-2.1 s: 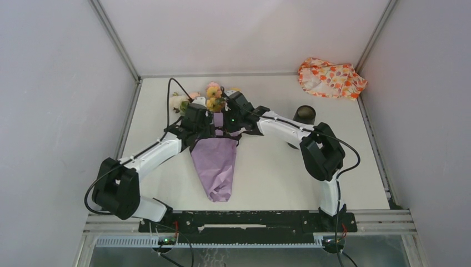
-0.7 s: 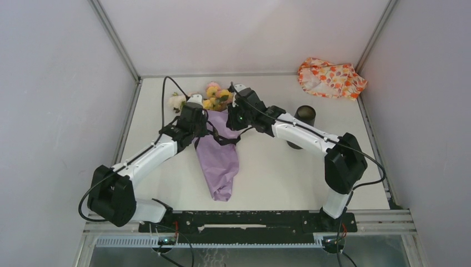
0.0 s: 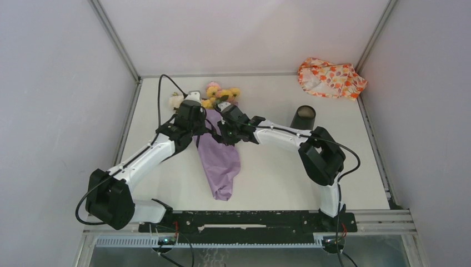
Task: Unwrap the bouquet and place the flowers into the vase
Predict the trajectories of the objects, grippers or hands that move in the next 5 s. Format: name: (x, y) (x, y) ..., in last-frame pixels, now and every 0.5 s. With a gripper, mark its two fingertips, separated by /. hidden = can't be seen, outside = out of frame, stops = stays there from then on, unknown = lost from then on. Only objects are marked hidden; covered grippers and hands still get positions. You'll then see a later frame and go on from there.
black ribbon: (216, 136) (216, 134) (215, 133) (216, 134) (220, 133) (223, 132) stops
robot's left gripper: (203, 126)/(203, 126) (203, 125)/(203, 125) (203, 125)/(203, 125) (203, 125)/(203, 125) (197, 124)/(200, 124) (196, 133)/(203, 132) (199, 135)/(207, 134) stops
robot's right gripper: (224, 140)/(227, 139) (218, 132)/(221, 131) (215, 134)/(218, 133) (215, 135)/(215, 135) (236, 120)/(236, 120) (245, 113)/(245, 113) (241, 113)/(242, 113) (229, 119)/(234, 118) (239, 125)/(244, 124) (240, 124)/(242, 124) (246, 123)/(246, 123)

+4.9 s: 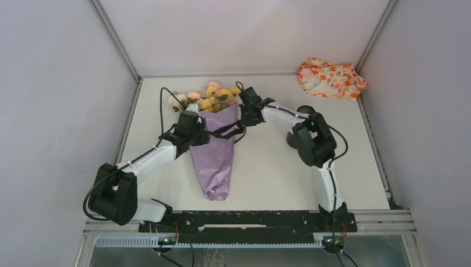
purple and pink wrapping paper: (214, 149) (214, 148) (213, 147) (213, 147) (212, 147) (212, 147) (211, 147) (208, 148) (205, 149) (201, 150) (198, 150)
black ribbon: (225, 132) (235, 117) (246, 107) (263, 114) (281, 122) (292, 127) (292, 127) (294, 127) stops
robot's left gripper: (201, 138)/(209, 137) (203, 143)/(210, 142) (198, 132)/(206, 131) (190, 127)/(198, 124) (203, 125)/(217, 123) (206, 109)/(224, 110) (201, 125)/(216, 131) (175, 144)/(191, 143) (161, 155)/(176, 145) (147, 145)/(159, 131) (152, 142)/(166, 130)
robot's right gripper: (246, 124)/(246, 124) (243, 93)/(243, 93) (275, 73)/(275, 73) (328, 60)/(328, 60) (334, 61)/(350, 75) (304, 72)/(322, 82) (279, 86)/(298, 92) (256, 101)/(275, 101) (223, 140)/(242, 134) (206, 184)/(219, 166) (207, 185)/(215, 170)

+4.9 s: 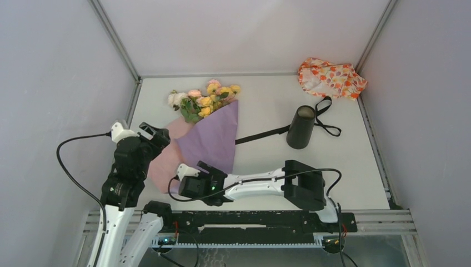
purple and pink wrapping paper: (197, 150) (206, 149) (214, 149) (222, 148) (222, 148) (222, 148) (222, 150) (222, 153) stops
black ribbon: (296, 127) (301, 125) (307, 124) (313, 122) stops
robot's left gripper: (152, 142)/(166, 130) (165, 139)/(180, 129) (185, 138)/(199, 129) (201, 138)/(215, 132) (211, 146)/(225, 141) (231, 157)/(242, 156) (242, 167)/(252, 172) (248, 202)/(256, 209) (252, 201)/(259, 209) (210, 124)/(228, 128) (189, 129)/(210, 126)
robot's right gripper: (205, 186)/(214, 170) (230, 161)/(230, 161) (263, 156)/(265, 156) (264, 155)/(279, 154) (272, 137)/(287, 136) (270, 131)/(285, 131) (265, 118)/(279, 118) (254, 106)/(268, 106) (251, 100)/(264, 100) (231, 116)/(237, 116) (219, 128)/(224, 127)

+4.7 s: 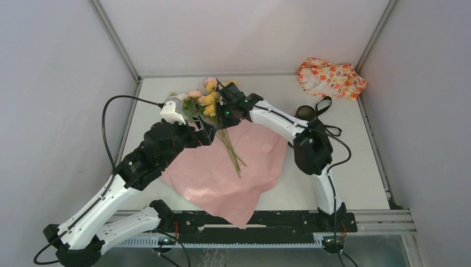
yellow flower stem: (218, 109) (218, 109) (218, 109) (217, 109) (219, 108) (232, 121) (235, 125) (235, 124) (233, 116) (250, 62) (321, 32)
robot's left gripper: (195, 127)/(216, 126) (188, 131)/(209, 128) (188, 134)/(208, 129) (190, 142)/(210, 137) (190, 141)/(210, 136) (193, 142)/(212, 138) (192, 144)/(211, 140) (192, 145)/(211, 141) (192, 145)/(211, 141) (192, 145)/(211, 140) (198, 143)/(217, 138)
robot's right gripper: (220, 127)/(226, 126) (222, 130)/(227, 128) (222, 130)/(226, 130) (221, 131)/(221, 131) (224, 120)/(224, 120) (240, 137)/(242, 136) (232, 141)/(244, 137) (237, 138)/(242, 137) (238, 134)/(238, 134) (243, 81)/(243, 81) (313, 53)/(313, 53)

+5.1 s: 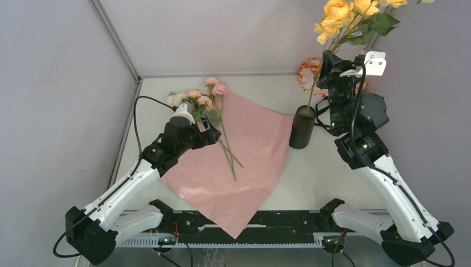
yellow flower stem: (348, 29) (343, 35) (330, 57) (329, 68) (321, 72) (301, 74) stops
robot's left gripper: (201, 137)/(219, 132) (204, 131)/(222, 126) (207, 129)/(224, 123) (211, 138)/(223, 128) (213, 136)/(223, 125) (212, 140)/(222, 128) (200, 131)/(210, 117) (200, 117)/(209, 105) (202, 118)/(212, 106) (203, 121)/(212, 111) (205, 119)/(212, 111)
robot's right gripper: (327, 52)/(327, 52) (324, 58)/(324, 58) (314, 79)/(314, 79) (314, 91)/(314, 91) (305, 92)/(319, 95) (295, 97)/(313, 98) (293, 103)/(309, 102) (284, 110)/(296, 109) (280, 114)/(291, 112) (279, 115)/(288, 114) (277, 118)/(286, 116)

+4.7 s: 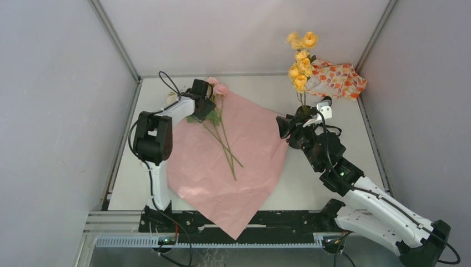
peach flower stem: (210, 117) (212, 118) (214, 119) (214, 91) (217, 56) (251, 31) (278, 34) (281, 36) (285, 36) stops
robot's left gripper: (204, 119)/(212, 110) (207, 116)/(210, 112) (209, 116)/(209, 116) (205, 96)/(205, 96) (220, 55)/(220, 55) (253, 28)/(253, 28) (281, 13)/(281, 13) (284, 28)/(284, 28) (290, 28)/(290, 28) (291, 28)/(291, 28) (292, 24)/(292, 24)
robot's right gripper: (277, 117)/(286, 116) (277, 118)/(286, 116) (277, 118)/(285, 117) (277, 119)/(284, 118) (287, 120)/(292, 120) (309, 126)/(315, 126) (320, 134)/(327, 134) stops

